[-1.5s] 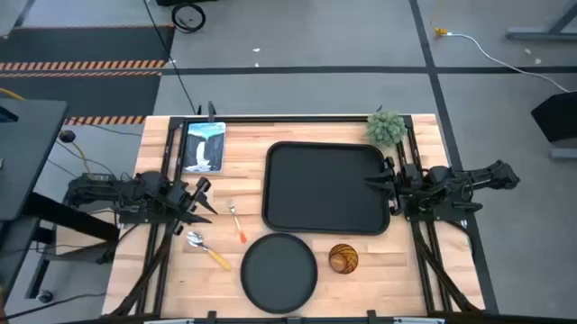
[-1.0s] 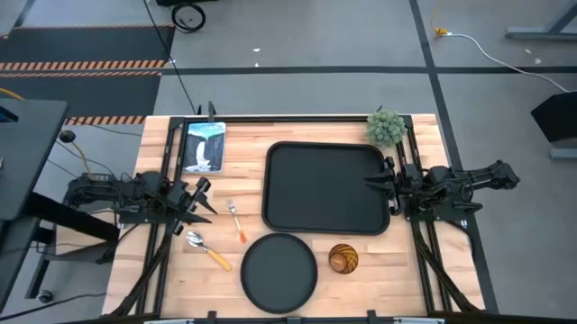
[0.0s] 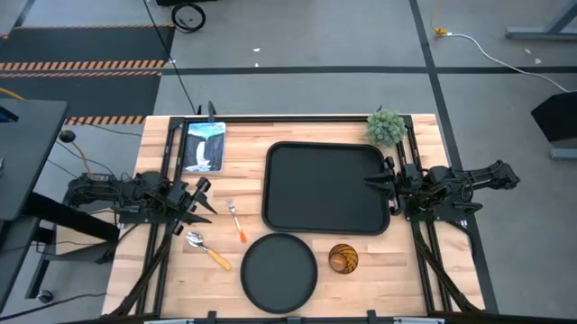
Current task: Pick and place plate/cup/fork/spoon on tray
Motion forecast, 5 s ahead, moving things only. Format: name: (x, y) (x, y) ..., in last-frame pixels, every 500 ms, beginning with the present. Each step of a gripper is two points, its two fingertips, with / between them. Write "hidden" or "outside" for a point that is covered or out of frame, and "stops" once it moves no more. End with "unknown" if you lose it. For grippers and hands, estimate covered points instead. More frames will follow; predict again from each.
amber glass cup: (343, 258) (343, 258) (343, 258) (343, 258) (343, 258) (343, 258) (343, 258) (343, 258) (344, 257) (349, 251) (354, 245)
right gripper: (363, 179)/(366, 184) (362, 187)/(365, 192) (361, 195)/(365, 200) (359, 203)/(363, 209) (348, 216)/(355, 225) (338, 229)/(347, 241) (332, 240)/(342, 253) (334, 247)/(344, 258) (336, 251)/(346, 260) (341, 244)/(351, 253) (346, 237)/(356, 246)

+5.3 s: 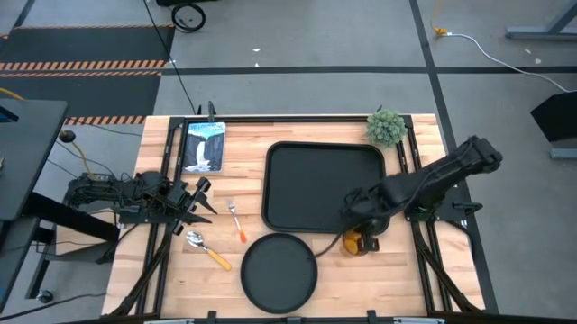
amber glass cup: (357, 241) (359, 197) (362, 156) (368, 155) (373, 155) stops
left gripper: (218, 214)/(213, 222) (218, 214)/(213, 222) (218, 214)/(213, 222) (218, 214)/(213, 222) (218, 214)/(213, 222) (218, 214)/(213, 222) (218, 214)/(213, 222) (217, 212)/(213, 221) (219, 204)/(215, 213) (221, 197)/(217, 206) (225, 200)/(221, 208)
right gripper: (349, 233)/(359, 242) (354, 189)/(364, 198) (360, 148)/(370, 156) (365, 147)/(374, 155) (369, 147)/(378, 155) (368, 146)/(378, 155) (356, 137)/(369, 152) (337, 148)/(340, 161) (330, 175)/(329, 186) (326, 204)/(325, 216) (322, 229)/(320, 241)

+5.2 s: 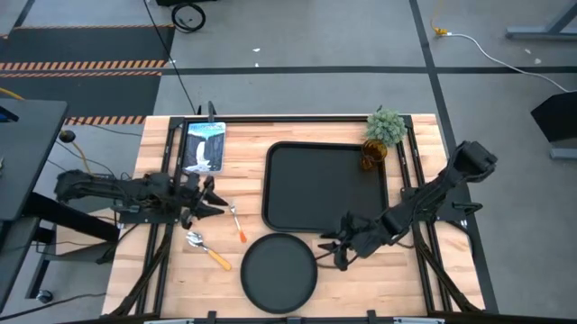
round black plate: (279, 273) (279, 273) (279, 273) (279, 273) (281, 273) (284, 275) (290, 276) (310, 257) (322, 231) (333, 206) (339, 196)
left gripper: (229, 205)/(225, 212) (232, 223)/(229, 230) (233, 227)/(231, 234) (239, 232)/(238, 239) (240, 233)/(240, 240) (240, 233)/(240, 240) (240, 233)/(240, 240) (240, 233)/(240, 240) (241, 229)/(241, 236) (242, 225)/(243, 232) (243, 222)/(244, 229)
right gripper: (319, 237)/(317, 246) (316, 251)/(317, 262) (311, 257)/(316, 266) (310, 262)/(316, 267) (311, 264)/(315, 267) (312, 266)/(316, 269) (313, 263)/(316, 265) (330, 245)/(334, 248) (336, 213)/(340, 215) (342, 181)/(346, 182) (345, 169)/(349, 170)

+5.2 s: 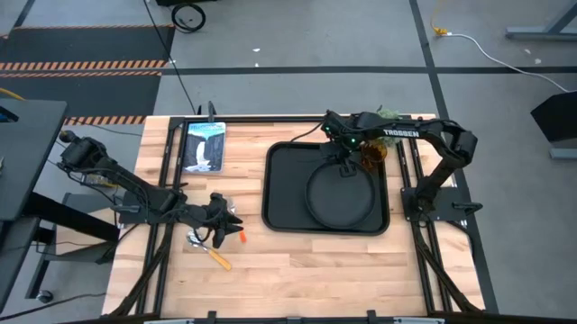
fork with orange handle: (237, 221) (237, 221) (237, 221) (237, 221) hidden hidden hidden (240, 221) (241, 221) (243, 219) (265, 213)
left gripper: (243, 221)/(244, 229) (243, 221)/(244, 229) (240, 220)/(239, 229) (237, 219)/(233, 229) (239, 222)/(230, 228) (242, 224)/(231, 227) (243, 224)/(234, 227) (243, 224)/(235, 226) (243, 224)/(238, 225) (244, 223)/(240, 224) (265, 216)/(262, 217)
right gripper: (346, 167)/(350, 168) (352, 168)/(357, 169) (339, 169)/(346, 172) (324, 170)/(334, 174) (313, 173)/(322, 178) (305, 183)/(313, 190) (302, 189)/(308, 198) (302, 195)/(307, 204) (301, 200)/(305, 211) (299, 205)/(300, 216) (298, 206)/(298, 217)

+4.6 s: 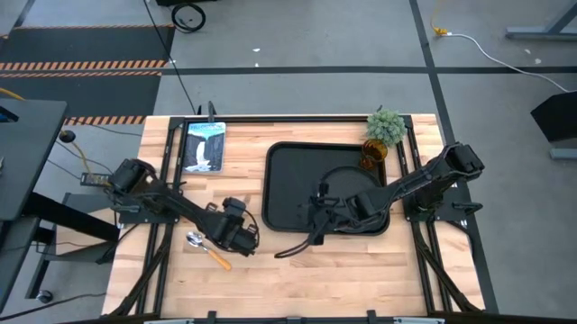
fork with orange handle: (243, 218) (272, 212) (281, 202) (285, 197) (286, 197) (290, 199) stops
left gripper: (244, 222)/(241, 223) (273, 214)/(270, 214) (281, 206)/(277, 205) (285, 200)/(282, 198) (286, 201)/(281, 198) (289, 200)/(283, 205) (290, 201)/(284, 209) (290, 203)/(286, 211) (294, 202)/(290, 209) (299, 199)/(294, 206) (302, 197)/(295, 202)
right gripper: (298, 206)/(298, 217) (298, 206)/(298, 217) (298, 206)/(298, 217) (298, 206)/(298, 217) (298, 206)/(298, 217) (298, 206)/(298, 217) (298, 206)/(298, 217) (298, 207)/(298, 218) (297, 210)/(297, 221) (302, 217)/(300, 229) (317, 232)/(314, 243)

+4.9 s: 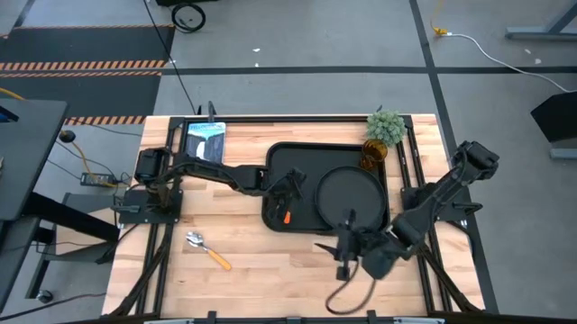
fork with orange handle: (291, 202) hidden hidden (291, 202) (293, 201) (296, 200) (298, 199) (300, 198) (302, 197) stops

